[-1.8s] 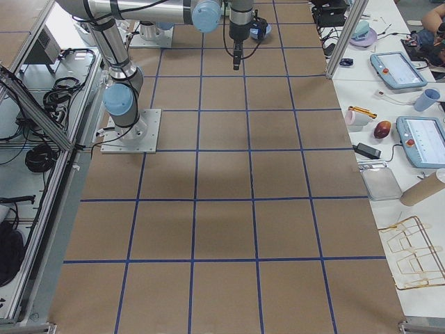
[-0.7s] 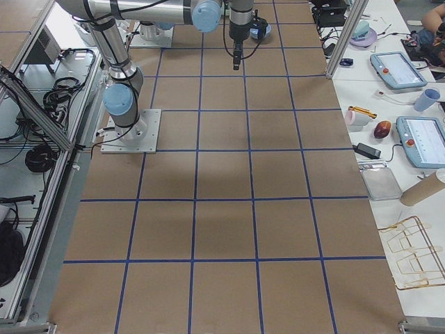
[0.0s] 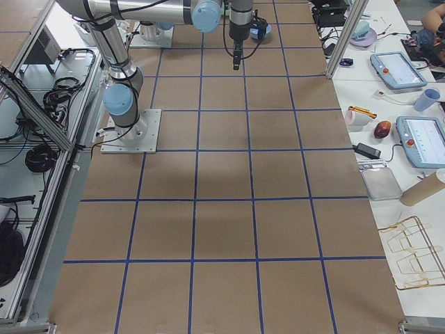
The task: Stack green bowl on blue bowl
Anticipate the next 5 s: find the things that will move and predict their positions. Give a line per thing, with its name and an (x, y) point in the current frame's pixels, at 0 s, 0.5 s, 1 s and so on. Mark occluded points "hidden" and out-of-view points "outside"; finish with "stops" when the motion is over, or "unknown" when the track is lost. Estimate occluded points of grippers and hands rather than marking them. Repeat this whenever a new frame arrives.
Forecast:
green bowl: (225, 10) (225, 10) (225, 10) (225, 10) (225, 9) (226, 5) (226, 3) hidden hidden hidden (259, 2)

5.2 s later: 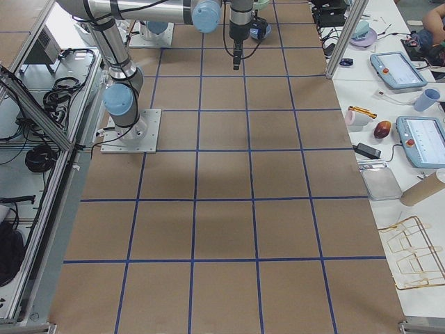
green bowl: (259, 2) (262, 7) (265, 12) (264, 14) (263, 19) (262, 26) stops

